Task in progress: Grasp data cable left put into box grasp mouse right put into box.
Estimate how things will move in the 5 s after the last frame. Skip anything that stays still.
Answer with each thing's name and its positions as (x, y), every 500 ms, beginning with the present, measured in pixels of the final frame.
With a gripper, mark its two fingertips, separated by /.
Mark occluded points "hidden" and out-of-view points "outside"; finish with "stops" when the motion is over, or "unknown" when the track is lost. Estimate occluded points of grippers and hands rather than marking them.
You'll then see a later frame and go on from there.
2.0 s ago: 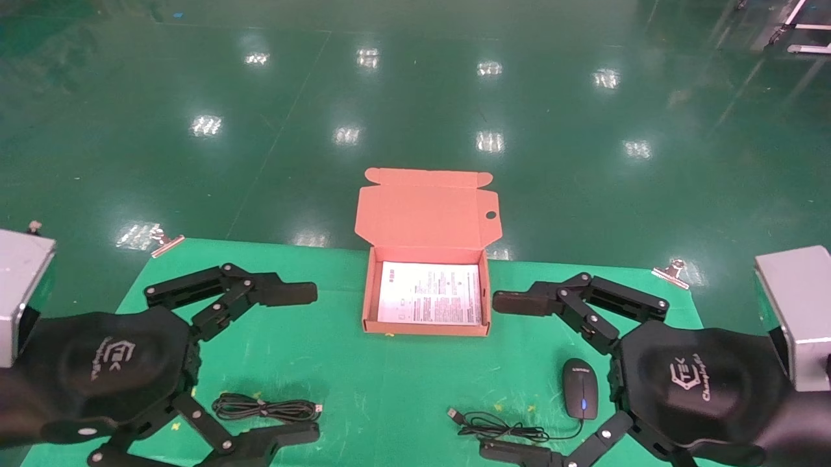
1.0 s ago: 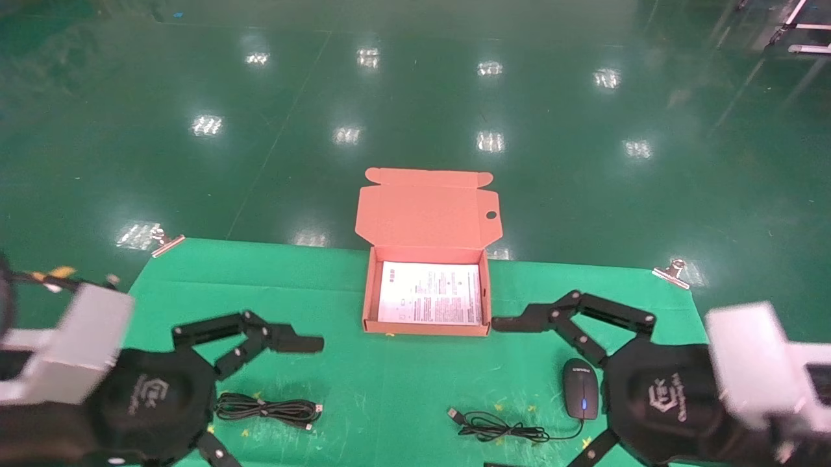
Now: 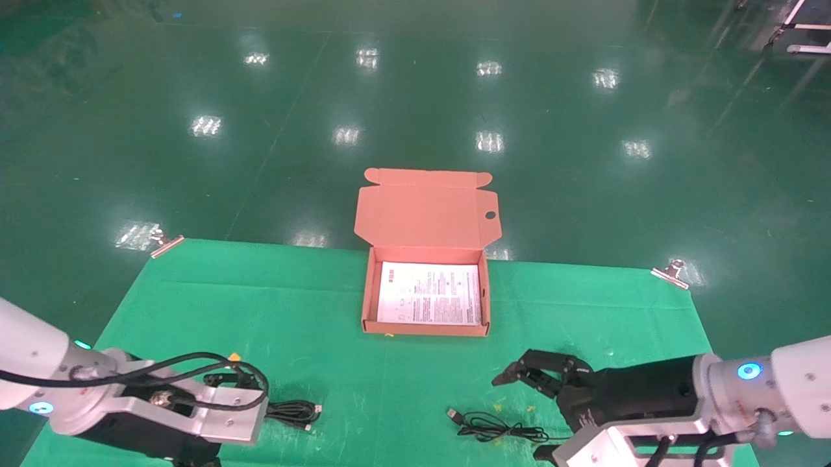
black coiled data cable: (266, 410) (266, 410) (266, 410) (266, 410) (266, 410) (266, 410) (268, 411) (271, 411) (272, 395) (278, 318) (285, 265)
black wired mouse: (571, 394) (571, 394) (571, 394) (571, 394) (571, 394) (571, 394) (571, 394) (570, 393) (572, 378) (571, 308) (529, 267)
robot's left gripper: outside/(276, 429) outside/(266, 407) (260, 452)/(268, 398) (259, 447)/(263, 396) (258, 444)/(260, 394) (259, 441)/(261, 397) (261, 433)/(263, 406) (263, 425)/(263, 415) (265, 406)/(265, 399) (266, 294)/(267, 288) (278, 192)/(278, 185)
robot's right gripper: (529, 453)/(498, 391) (552, 465)/(521, 411) (545, 463)/(522, 409) (535, 455)/(515, 403) (535, 451)/(515, 400) (532, 447)/(515, 403) (526, 438)/(516, 412) (521, 429)/(518, 421) (532, 396)/(531, 393) (547, 227)/(548, 224) (474, 110)/(475, 107)

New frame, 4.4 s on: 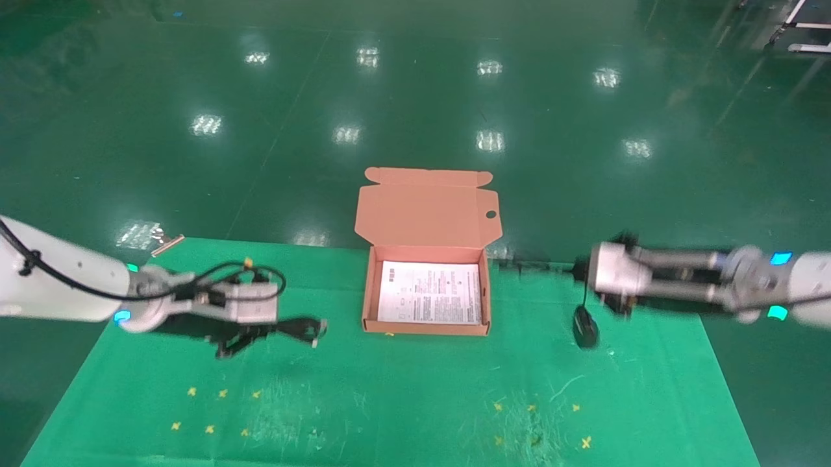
black coiled data cable: (277, 328) (284, 275) (291, 223) (299, 170) (269, 214) (260, 224) (260, 224) (264, 224) (295, 230) (362, 244) (406, 255)
black wired mouse: (579, 317) (538, 275) (496, 234) (454, 193) (428, 231) (421, 267) (393, 296) (406, 301) (417, 305) stops
robot's left gripper: (265, 321)/(266, 315) (276, 206)/(276, 199) (283, 161)/(282, 154) (275, 191)/(274, 184) (247, 229)/(246, 222) (239, 238)/(238, 231) (239, 238)/(238, 231) (240, 238)/(239, 231) (274, 243)/(274, 236) (341, 249)/(342, 243) (396, 259)/(396, 253)
robot's right gripper: (553, 264)/(553, 261) (487, 124)/(488, 121) (450, 88)/(450, 84) (436, 134)/(436, 131) (416, 184)/(416, 181) (402, 218)/(403, 215) (402, 251)/(402, 249) (438, 281)/(439, 279) (451, 281)/(453, 276) (508, 241)/(515, 224) (557, 220)/(575, 182)

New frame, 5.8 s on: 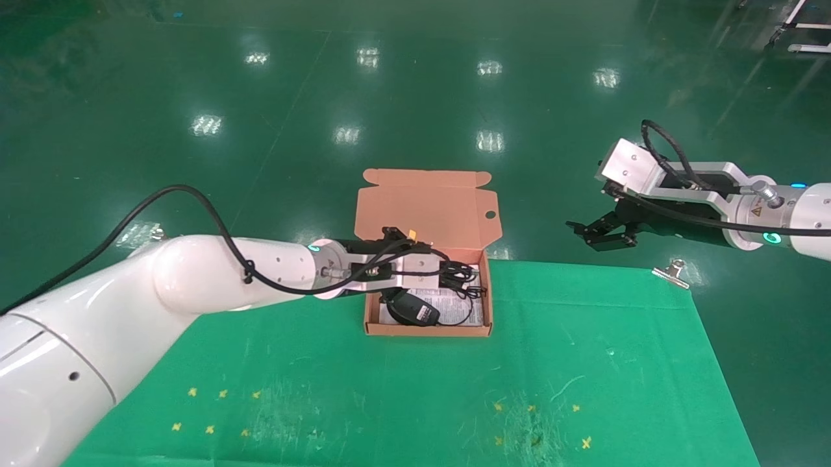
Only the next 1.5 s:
robot's left gripper: (419, 272)/(419, 265) (406, 239)/(407, 219) (391, 198)/(386, 156) (396, 253)/(379, 204)
robot's right gripper: (573, 221)/(599, 173) (576, 198)/(604, 147) (567, 195)/(595, 143) (526, 252)/(552, 201)

